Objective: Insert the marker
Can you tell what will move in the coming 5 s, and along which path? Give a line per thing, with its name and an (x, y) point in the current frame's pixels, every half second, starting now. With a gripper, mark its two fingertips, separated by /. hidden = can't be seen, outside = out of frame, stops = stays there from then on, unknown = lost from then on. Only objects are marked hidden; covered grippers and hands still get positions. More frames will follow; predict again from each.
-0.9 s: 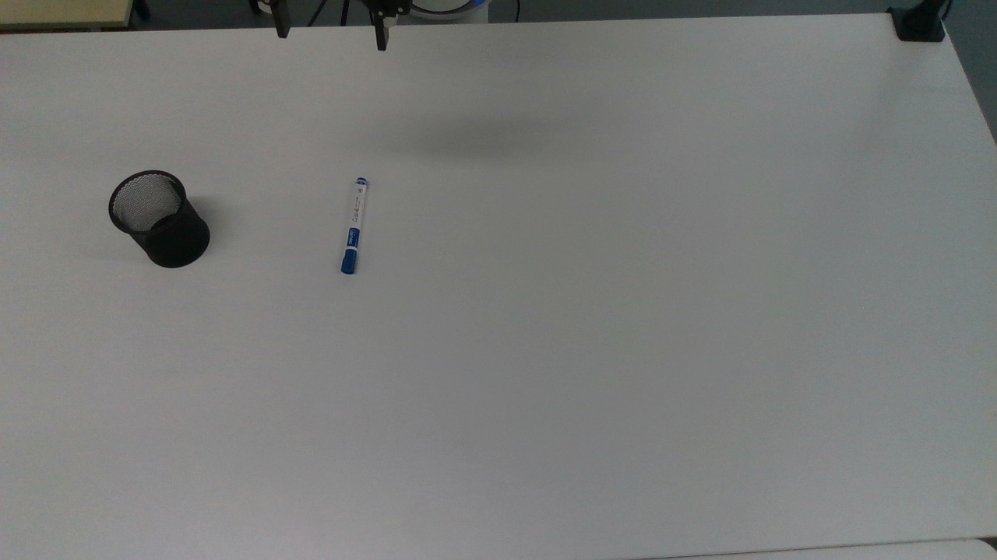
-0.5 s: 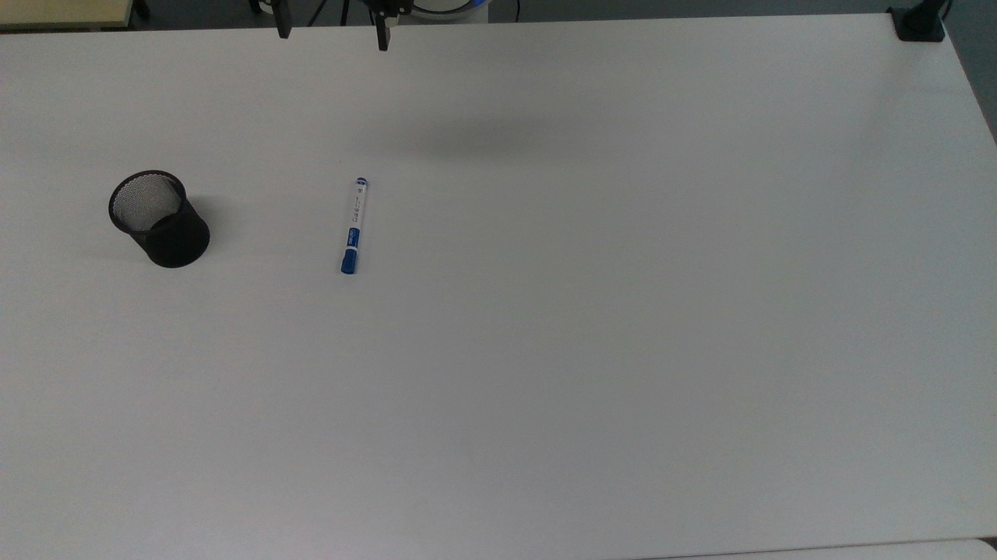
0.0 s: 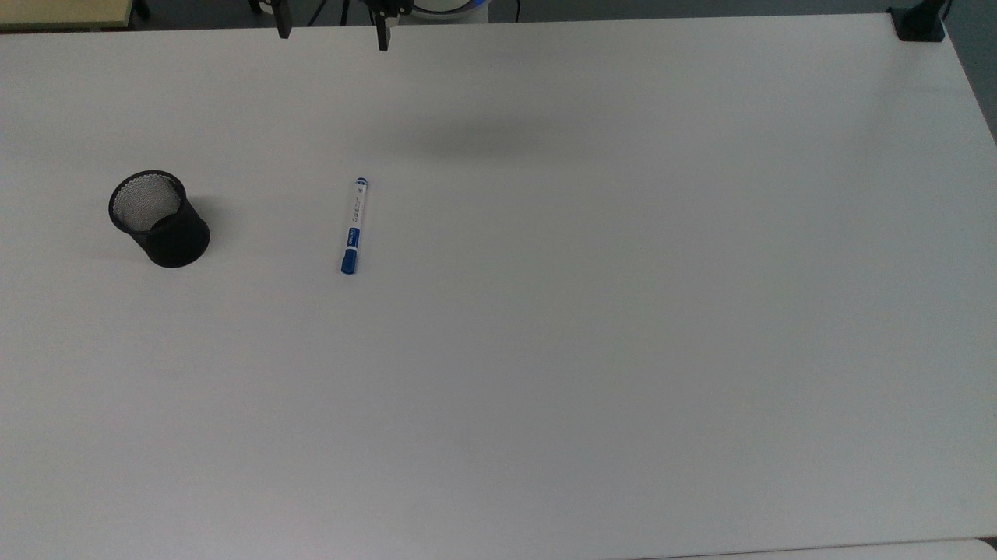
blue and white marker: (355, 226) (355, 226) (355, 226) (355, 226) (355, 226) (354, 226) (332, 218) (246, 183) (166, 189) (104, 197) (122, 208)
gripper: (290, 34)/(380, 45) (271, 57)/(359, 57) (271, 158)/(349, 169) (294, 215)/(364, 228) (311, 249)/(368, 262) (327, 260)/(361, 270) (332, 268)/(344, 272) (198, 197)/(212, 203) (70, 190)/(84, 197) (56, 213)/(70, 220) (86, 222)/(100, 228)

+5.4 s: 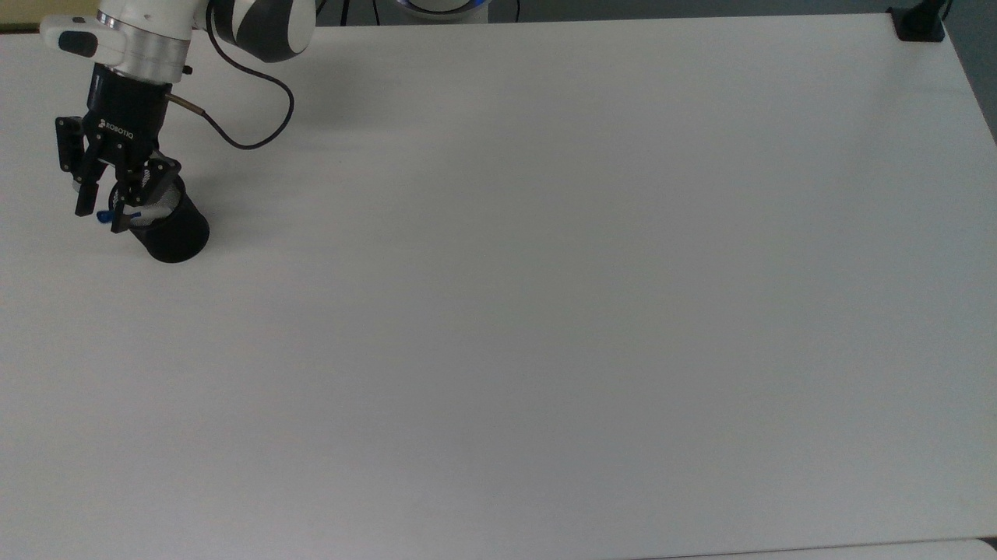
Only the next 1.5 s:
gripper: (85, 219)/(115, 232) (51, 173)/(119, 206) (138, 90)/(216, 119) (296, 51)/(378, 72)

